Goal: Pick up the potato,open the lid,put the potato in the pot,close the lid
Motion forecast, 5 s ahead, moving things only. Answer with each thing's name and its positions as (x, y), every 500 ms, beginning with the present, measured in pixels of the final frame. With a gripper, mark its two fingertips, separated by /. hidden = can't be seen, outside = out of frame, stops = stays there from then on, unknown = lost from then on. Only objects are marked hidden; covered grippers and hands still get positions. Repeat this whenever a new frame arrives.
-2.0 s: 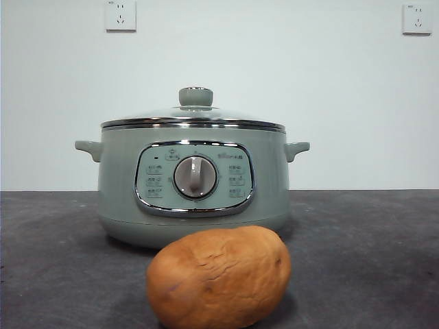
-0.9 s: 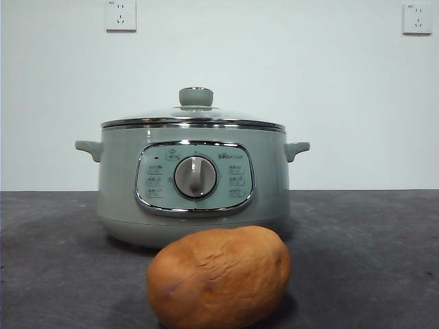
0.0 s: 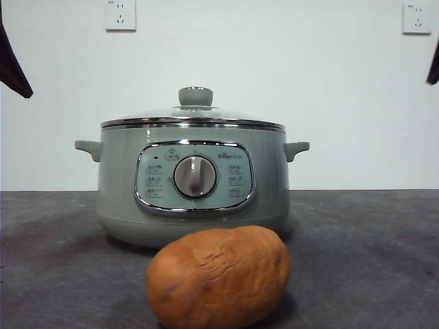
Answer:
orange-brown potato: (219, 278) (219, 278) (219, 278) (219, 278) (243, 231) (320, 78) (384, 3) (388, 0) (388, 0) (372, 0) (270, 4)
glass lid with green knob: (193, 116) (193, 116) (193, 116) (193, 116) (193, 116) (193, 116) (193, 116) (193, 116) (193, 116) (195, 116) (159, 69)
left gripper: (0, 127)/(30, 96) (0, 136)/(25, 105) (0, 133)/(27, 103) (0, 135)/(25, 104) (14, 127)/(42, 93) (56, 92)/(106, 51) (171, 97)/(217, 78) (178, 103)/(227, 92) (179, 105)/(221, 103) (183, 105)/(214, 105) (146, 52)/(176, 50)
right gripper: (431, 83)/(438, 117) (368, 102)/(402, 140) (239, 205)/(265, 194) (203, 310)/(226, 275) (228, 267)/(246, 248) (301, 89)/(324, 95) outside outside outside outside outside

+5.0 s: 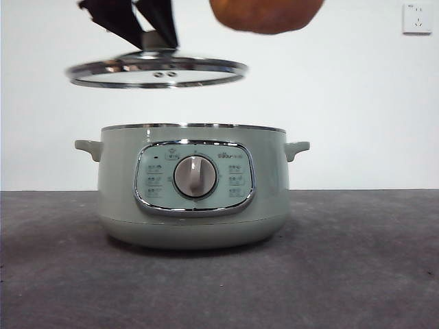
orange-brown potato: (266, 4) (217, 78) (196, 151) (193, 162) hidden hidden hidden hidden hidden hidden hidden
glass lid with green knob: (157, 67) (68, 66) (54, 67) (50, 67) (65, 68) (94, 69) (154, 89) (183, 107) (193, 115) stops
left gripper: (145, 50)/(175, 47) (59, 47)/(89, 51) (43, 50)/(75, 52) (39, 50)/(71, 52) (54, 49)/(86, 51) (83, 48)/(117, 49) (140, 68)/(176, 68) (169, 91)/(204, 92) (181, 103)/(212, 103) (181, 106)/(221, 105) (119, 29)/(165, 43)
right gripper: outside (192, 81)/(245, 85) (169, 156)/(221, 159) (163, 165)/(221, 169) (159, 161)/(225, 167) outside outside outside outside outside outside

